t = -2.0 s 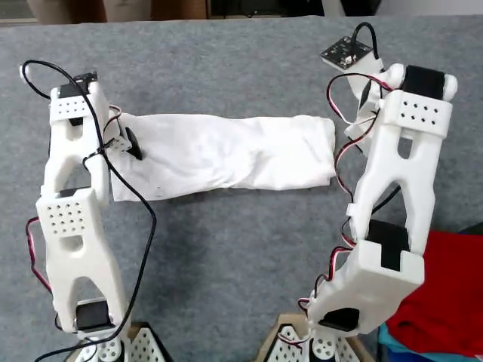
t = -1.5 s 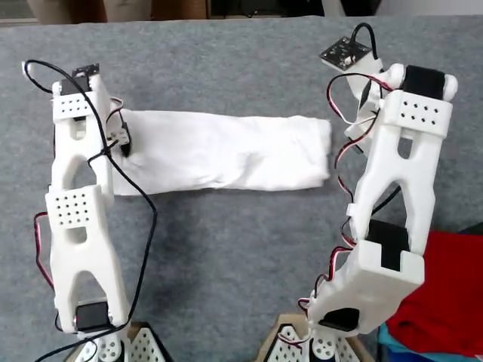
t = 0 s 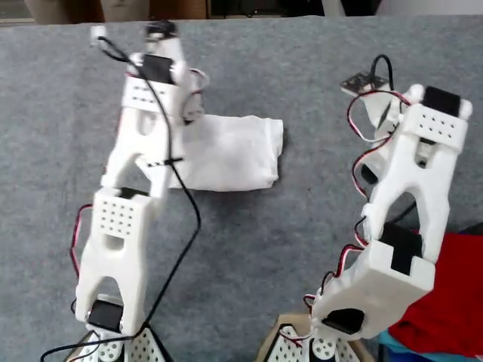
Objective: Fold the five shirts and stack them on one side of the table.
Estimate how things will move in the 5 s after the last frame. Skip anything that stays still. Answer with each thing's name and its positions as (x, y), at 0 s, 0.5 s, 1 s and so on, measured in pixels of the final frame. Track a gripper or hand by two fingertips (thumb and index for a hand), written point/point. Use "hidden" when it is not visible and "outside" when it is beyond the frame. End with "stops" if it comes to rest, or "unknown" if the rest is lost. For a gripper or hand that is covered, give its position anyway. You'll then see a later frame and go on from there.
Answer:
white shirt: (219, 153) (222, 152) (225, 150) (229, 150) stops
left gripper: (186, 126)/(182, 127) (219, 132)/(214, 132) (251, 138)/(247, 138) (278, 139)/(266, 141) (248, 126)/(228, 131) (205, 122)/(191, 126) (192, 125)/(181, 128) (188, 127)/(178, 130) (184, 128)/(176, 131) (179, 140)/(171, 141) (175, 151)/(166, 150)
right gripper: (371, 181)/(379, 173) (380, 187)/(389, 179) (390, 193)/(399, 184) (394, 199)/(403, 191) (383, 201)/(391, 192) (322, 192)/(332, 182) (285, 187)/(295, 176) (284, 186)/(293, 177) (282, 186)/(291, 178) (277, 163)/(285, 155) (271, 140)/(280, 132)

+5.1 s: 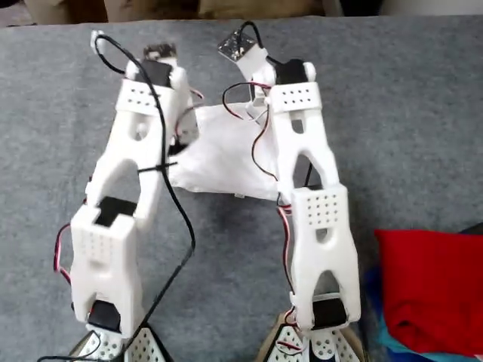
left gripper: (174, 153)/(165, 152) (175, 178)/(167, 176) (176, 168)/(168, 166) (175, 139)/(165, 139) (135, 125)/(122, 128) (90, 158)/(73, 167) (69, 200)/(52, 212) (55, 232)/(41, 244) (49, 244)/(37, 257) (49, 244)/(37, 257) (39, 252)/(28, 265)
right gripper: (270, 135)/(279, 127) (270, 135)/(280, 127) (273, 129)/(283, 122) (278, 117)/(287, 110) (282, 115)/(293, 105) (278, 154)/(291, 128) (269, 185)/(281, 146) (258, 197)/(269, 154) (254, 199)/(263, 160) (253, 194)/(261, 165) (254, 189)/(257, 179)
human hand: outside outside (481, 12)/(481, 28) (481, 11)/(481, 25) (481, 7)/(481, 20) (481, 4)/(481, 18) (481, 4)/(481, 18) (481, 3)/(481, 17) (481, 3)/(481, 17) (481, 2)/(481, 17) (481, 0)/(481, 11)

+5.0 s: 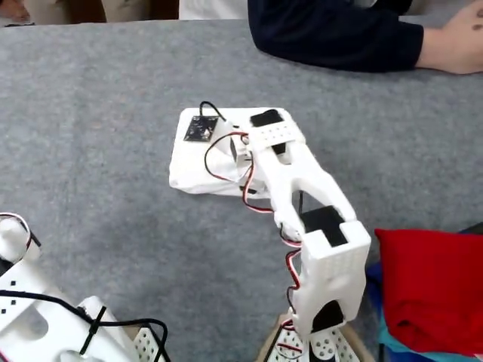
white shirt: (231, 152) (245, 149) (293, 153) (372, 169) (425, 200) (447, 216) (456, 218) (462, 214) (466, 200) (464, 228) (438, 249)
right gripper: (254, 189)/(257, 179) (274, 182)/(277, 174) (340, 174)/(343, 167) (423, 173)/(427, 165) (472, 191)/(474, 185) outside outside outside outside outside (463, 270)/(467, 263)

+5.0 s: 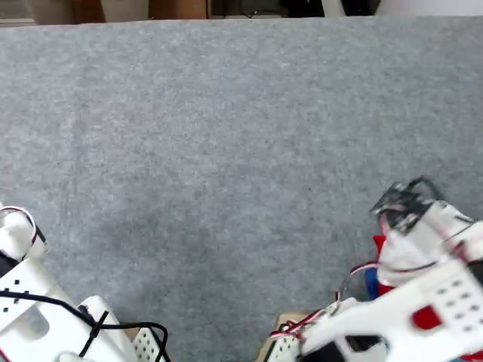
white shirt: (438, 249) (432, 255) (427, 257) (424, 257) (417, 257) (410, 257) stops
left gripper: (44, 247)/(32, 259) (44, 247)/(32, 259) (44, 247)/(32, 259) (44, 246)/(33, 259) (47, 246)/(35, 258) (50, 245)/(37, 257) (65, 246)/(51, 256) (89, 249)/(74, 256) (102, 255)/(87, 260) (109, 262)/(94, 266) (115, 268)/(101, 272)
right gripper: (463, 270)/(467, 263) (436, 290)/(439, 282) (426, 298)/(430, 288) (415, 297)/(424, 281) (378, 291)/(391, 273) (341, 285)/(358, 264) (319, 282)/(337, 263) (308, 283)/(323, 267) (303, 284)/(318, 270) (303, 286)/(318, 272) (303, 288)/(318, 274)

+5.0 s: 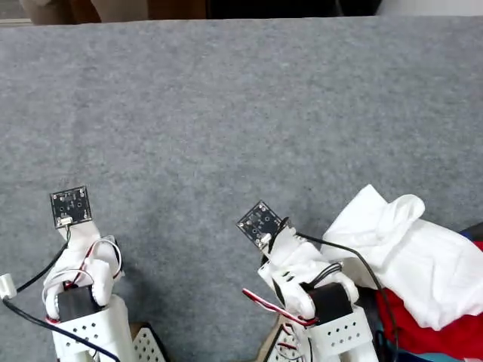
right gripper: (303, 288)/(318, 274) (303, 288)/(318, 274) (303, 288)/(318, 274) (303, 288)/(318, 274) (303, 288)/(318, 274) (303, 288)/(318, 274) (314, 280)/(330, 269) (340, 256)/(360, 249) (378, 221)/(404, 215) (389, 230)/(419, 200) (381, 267)/(398, 213)

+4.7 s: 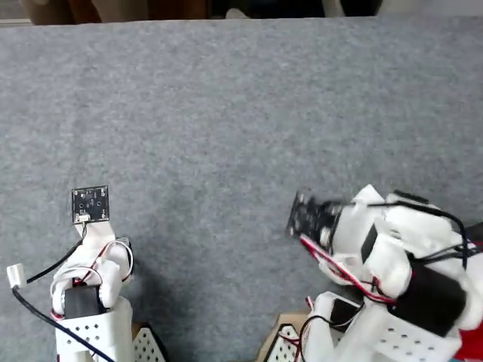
white shirt: (408, 256) (408, 256) (408, 256) (408, 256) (408, 256) (412, 257) (426, 259) (431, 264) (430, 268) (430, 270) (429, 272)
right gripper: (383, 251)/(411, 199) (379, 277)/(389, 222) (374, 281)/(380, 233) (372, 275)/(380, 225) (375, 270)/(381, 234) (400, 259)/(402, 245) (453, 253)/(456, 240) (468, 272)/(472, 259) (459, 286)/(463, 274) (450, 294)/(454, 282) (442, 302)/(445, 290)

